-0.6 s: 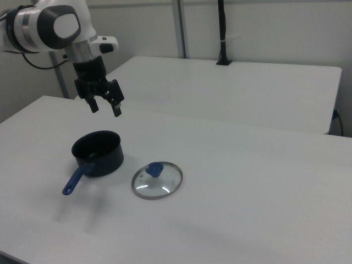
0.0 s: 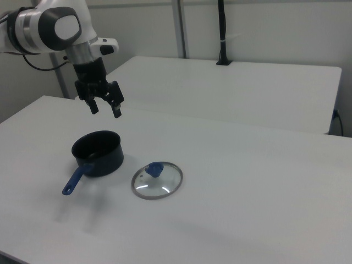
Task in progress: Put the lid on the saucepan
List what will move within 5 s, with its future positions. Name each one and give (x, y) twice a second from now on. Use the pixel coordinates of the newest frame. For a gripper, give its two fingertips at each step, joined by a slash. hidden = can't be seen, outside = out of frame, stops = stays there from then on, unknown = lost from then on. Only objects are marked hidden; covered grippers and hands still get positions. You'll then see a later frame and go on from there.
glass lid with blue knob: (157, 180) (157, 180) (157, 180) (156, 179) (155, 179) (141, 165) (118, 144) (103, 138) (94, 140) stops
gripper: (118, 116)/(97, 113) (144, 132)/(120, 129) (163, 156)/(140, 152) (168, 168)/(145, 164) (162, 173)/(142, 170) (163, 169)/(148, 167) (136, 136)/(122, 135) (99, 130)/(86, 129) (97, 135)/(84, 134) (100, 135)/(85, 133) (118, 124)/(99, 121)

